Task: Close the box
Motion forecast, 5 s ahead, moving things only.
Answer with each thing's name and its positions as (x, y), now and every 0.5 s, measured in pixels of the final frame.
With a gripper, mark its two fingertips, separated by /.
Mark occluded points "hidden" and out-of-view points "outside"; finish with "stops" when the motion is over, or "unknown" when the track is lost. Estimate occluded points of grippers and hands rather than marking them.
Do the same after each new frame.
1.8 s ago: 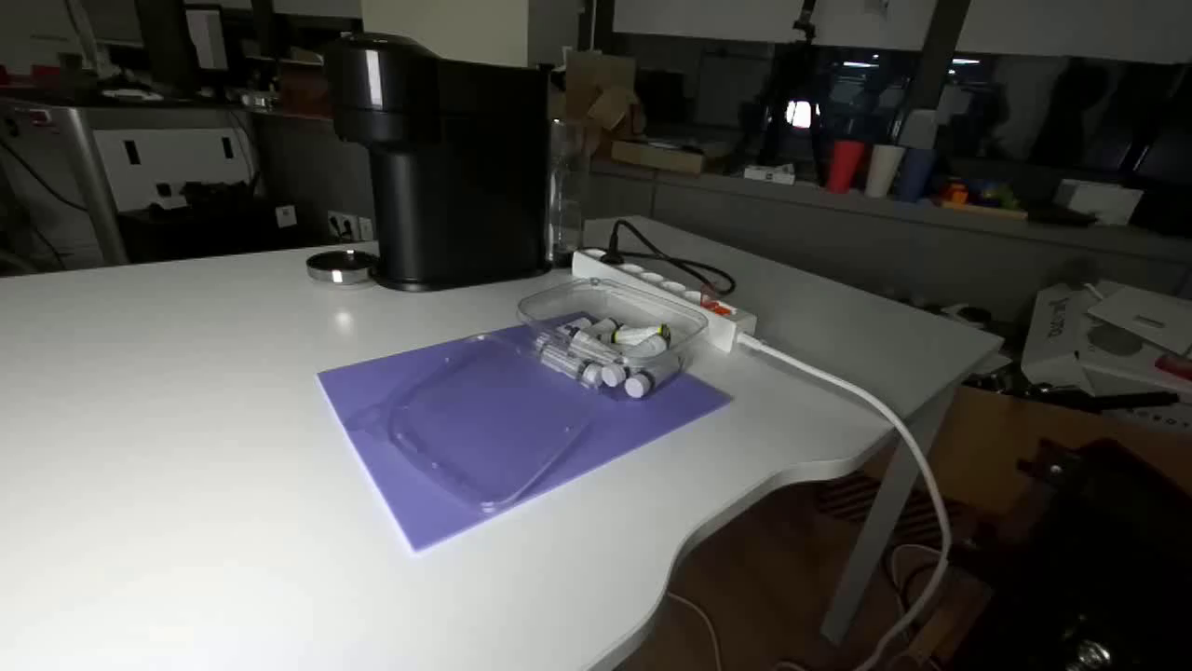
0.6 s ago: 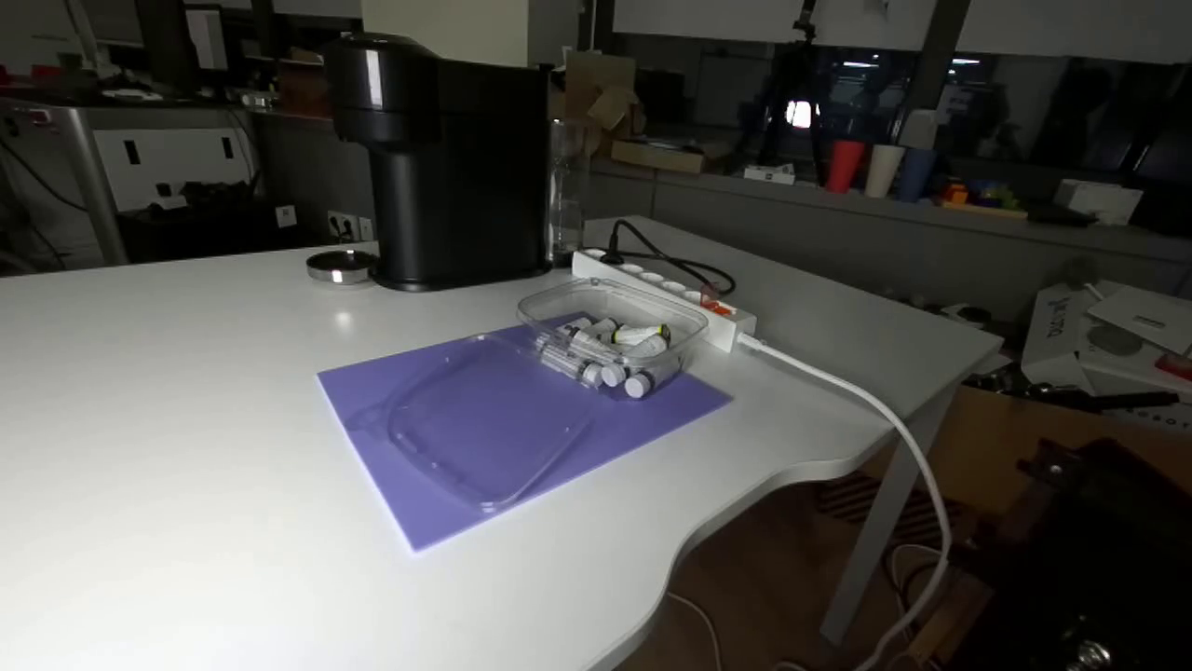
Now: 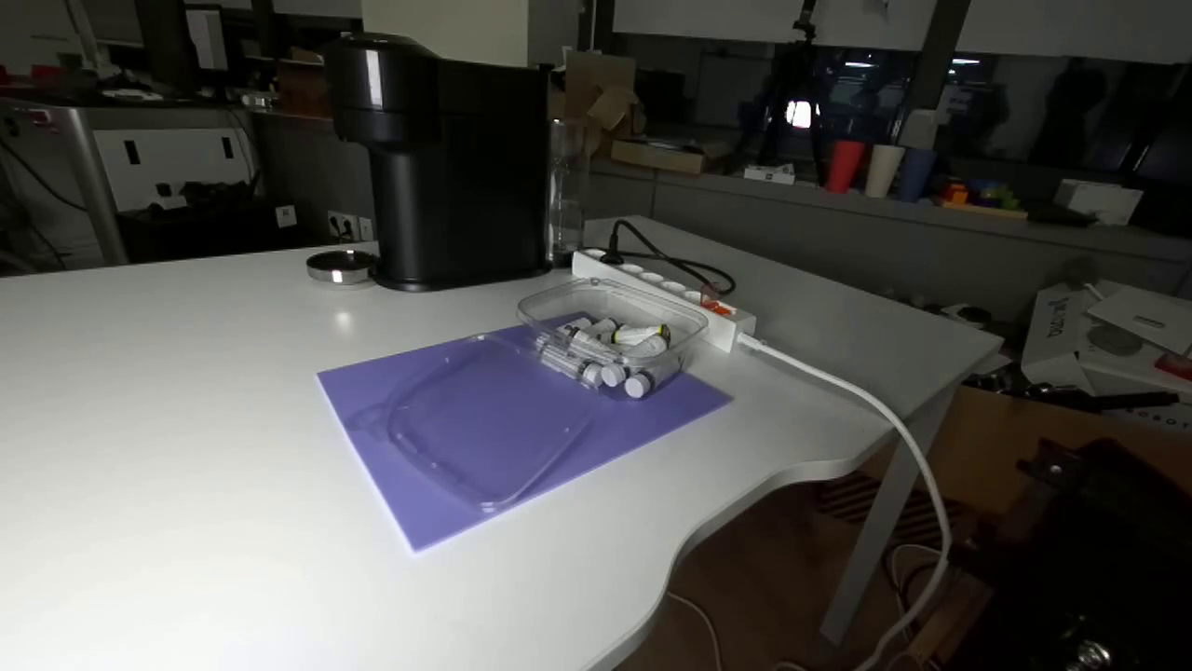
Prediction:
gripper: outside (611, 106)/(521, 137) (564, 141)/(467, 176) (527, 227)/(430, 280) (553, 324)/(472, 395) (590, 362)/(524, 446) (597, 348)/(540, 433) (617, 346)/(573, 437) (648, 360)/(622, 458) (646, 342)/(639, 434) (591, 333)/(598, 421)

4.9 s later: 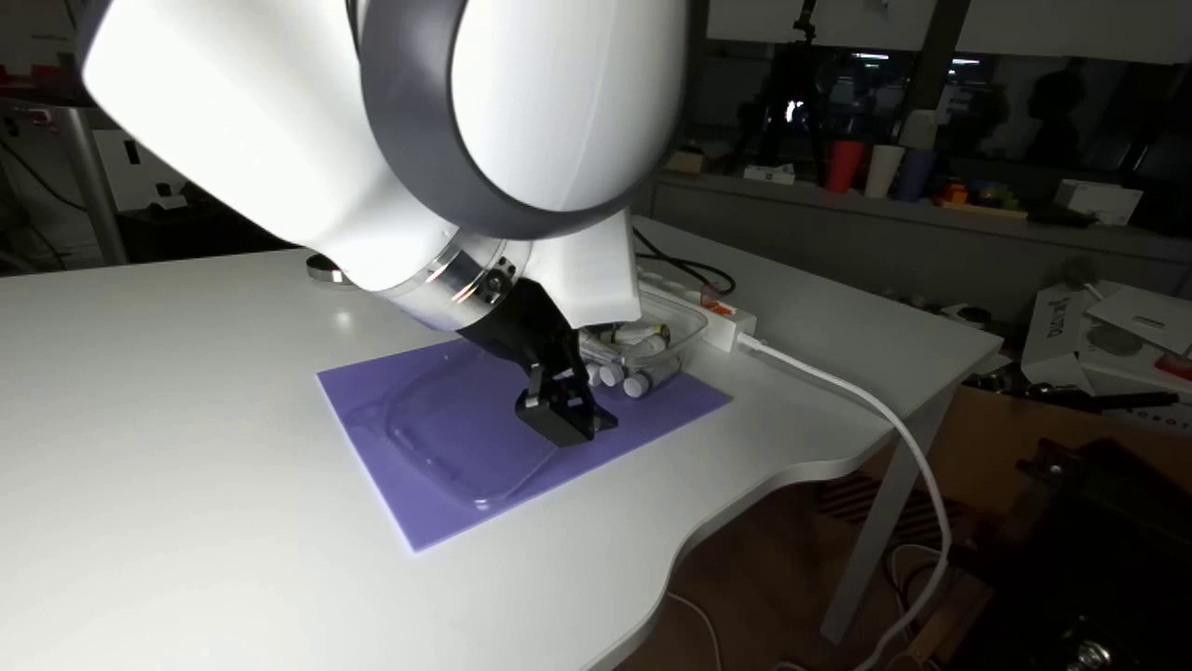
clear plastic box lid: (484, 414) (475, 405) (465, 391) (455, 377) (445, 357) (441, 354) (441, 354) (441, 354) (441, 350) (442, 318) (444, 337)
gripper: (599, 332)/(604, 420) (554, 352)/(574, 440) (521, 340)/(551, 430) (518, 317)/(523, 417) (530, 287)/(511, 387) (511, 287)/(496, 384) (466, 320)/(438, 414) (451, 317)/(416, 410) (452, 305)/(410, 399) (472, 231)/(429, 326) (528, 172)/(475, 269)

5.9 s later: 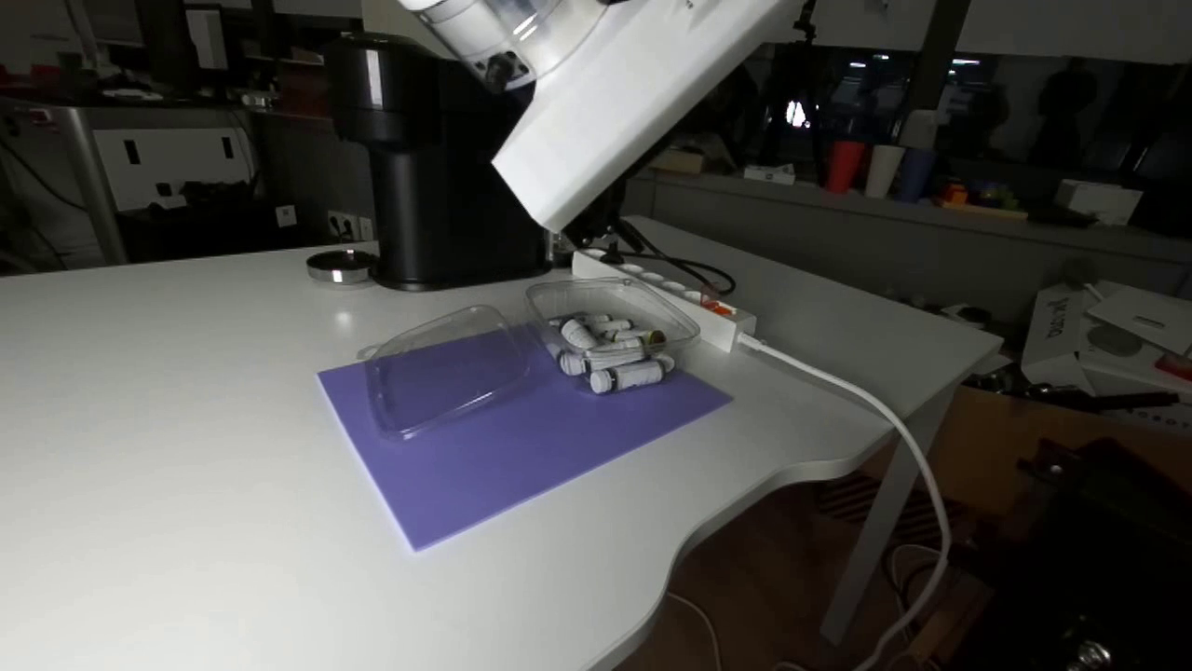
clear plastic box lid: (447, 369) (447, 369) (447, 369) (447, 369) (447, 369) (447, 369) (447, 369) (447, 368) (447, 365) (441, 347) (440, 332)
gripper: (723, 163)/(635, 240) (706, 210)/(645, 293) (680, 226)/(628, 309) (674, 220)/(624, 303) (580, 227)/(552, 319) (521, 272)/(512, 366) (489, 296)/(481, 395) (489, 314)/(487, 413) (485, 304)/(500, 397) (455, 300)/(483, 387) (440, 270)/(455, 361)

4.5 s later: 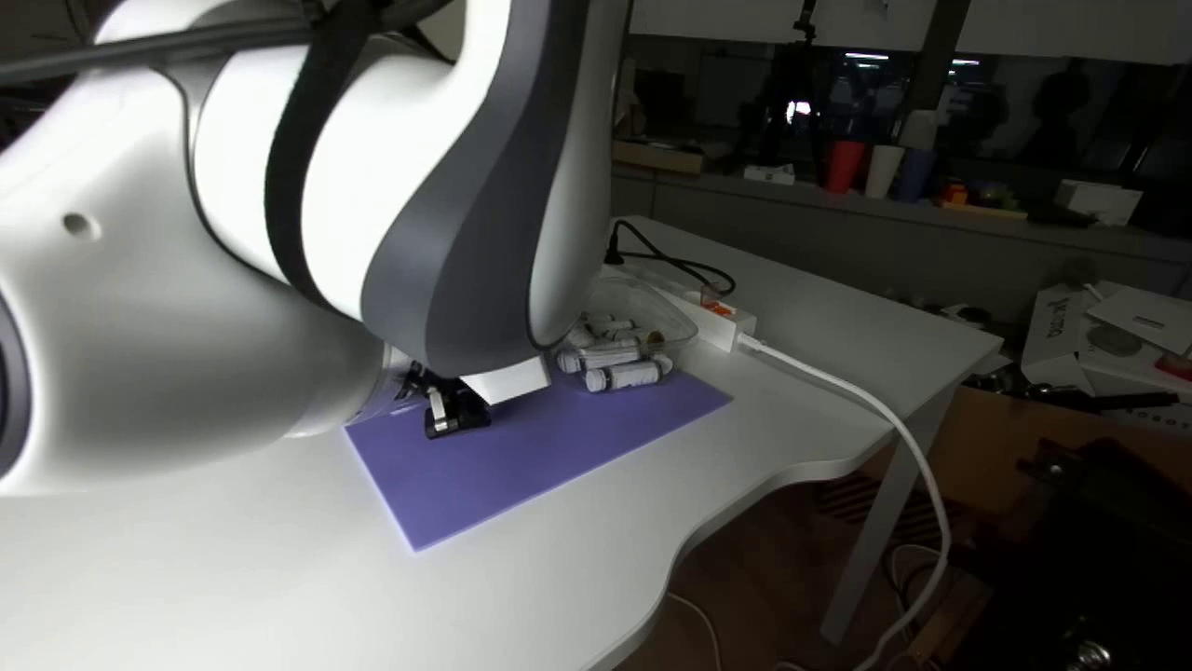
clear plastic box lid: (441, 349) (440, 333) (441, 322) (442, 312) (449, 294) (467, 277) (494, 261) (526, 254) (561, 261) (591, 282) (609, 295)
gripper: (457, 301)/(484, 387) (441, 272)/(457, 363) (460, 260)/(451, 350) (484, 234)/(454, 313) (495, 217)/(453, 285) (512, 197)/(461, 258) (534, 155)/(477, 215) (579, 135)/(520, 193) (654, 125)/(591, 180) (754, 155)/(682, 202) (771, 228)/(696, 260)

